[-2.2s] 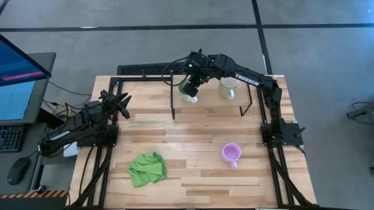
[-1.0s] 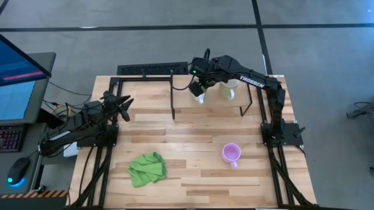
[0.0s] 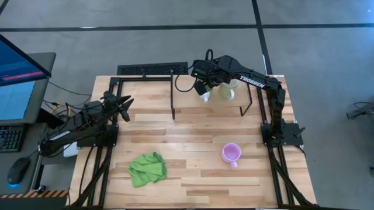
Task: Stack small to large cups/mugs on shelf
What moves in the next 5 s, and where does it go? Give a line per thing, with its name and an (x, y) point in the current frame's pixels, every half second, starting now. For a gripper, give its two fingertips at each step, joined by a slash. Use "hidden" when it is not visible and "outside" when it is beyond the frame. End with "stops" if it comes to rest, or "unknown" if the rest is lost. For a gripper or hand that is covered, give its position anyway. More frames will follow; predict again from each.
robot's right gripper: (212, 81)/(212, 80) (213, 79)/(213, 78) (212, 80)/(213, 79) (211, 80)/(214, 79) (210, 81)/(215, 78) (209, 81)/(215, 78) (210, 80)/(216, 76) (211, 76)/(218, 71) (215, 99)/(219, 92) (214, 122)/(215, 113) (223, 135)/(221, 128)

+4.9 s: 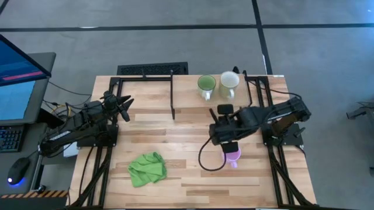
robot's right gripper: (220, 132)/(220, 125) (227, 144)/(225, 137) (232, 146)/(230, 139) (228, 148)/(226, 141) (228, 150)/(225, 143) (227, 150)/(225, 143) (227, 151)/(224, 145) (228, 150)/(225, 143) (229, 149)/(227, 144) (228, 148)/(227, 146) (226, 145)/(226, 145)

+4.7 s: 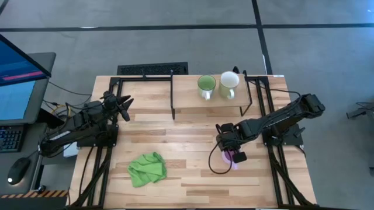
purple mug: (231, 156) (225, 152) (222, 145) (220, 137) (219, 131) (217, 125) (217, 122) (212, 121) (205, 119) (198, 116) (198, 112)
robot's right gripper: (228, 147)/(228, 147) (224, 142)/(224, 142) (220, 130)/(220, 130) (221, 126)/(221, 126) (220, 121)/(220, 121) (219, 115)/(219, 115) (218, 112)/(218, 112) (212, 112)/(212, 112) (201, 108)/(201, 108) (196, 105)/(196, 105) (197, 102)/(197, 102)

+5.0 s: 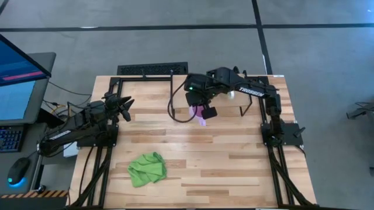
purple mug: (198, 112) (196, 107) (193, 102) (189, 97) (186, 93) (185, 91) (184, 88) (182, 88) (183, 89) stops
robot's right gripper: (197, 102)/(197, 102) (195, 97)/(195, 97) (190, 92)/(190, 92) (188, 83)/(188, 83) (185, 82)/(185, 82) (185, 81)/(185, 81) (186, 77)/(186, 77) (184, 78)/(184, 78) (186, 81)/(186, 81) stops

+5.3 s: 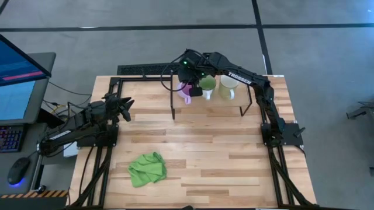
robot's right gripper: (186, 81)/(186, 80) (186, 82)/(185, 79) (184, 81)/(184, 77) (184, 81)/(183, 77) (184, 80)/(183, 77) (184, 78)/(184, 74) (187, 71)/(187, 68) (195, 60)/(196, 55) (214, 57)/(216, 52) (237, 55)/(239, 51) (250, 54)/(254, 50)

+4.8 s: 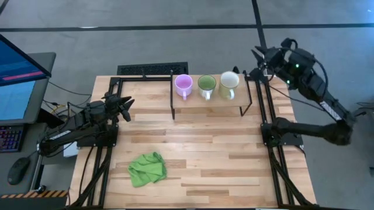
robot's left gripper: (132, 97)/(135, 99) (130, 93)/(133, 96) (127, 89)/(130, 92) (127, 89)/(130, 92) (129, 90)/(132, 93) (131, 92)/(134, 95) (136, 93)/(139, 96) (140, 98)/(142, 101) stops
robot's right gripper: (251, 50)/(254, 46) (251, 57)/(254, 54) (253, 60)/(256, 58) (253, 66)/(256, 63) (261, 74)/(264, 73) (256, 81)/(260, 79) stops

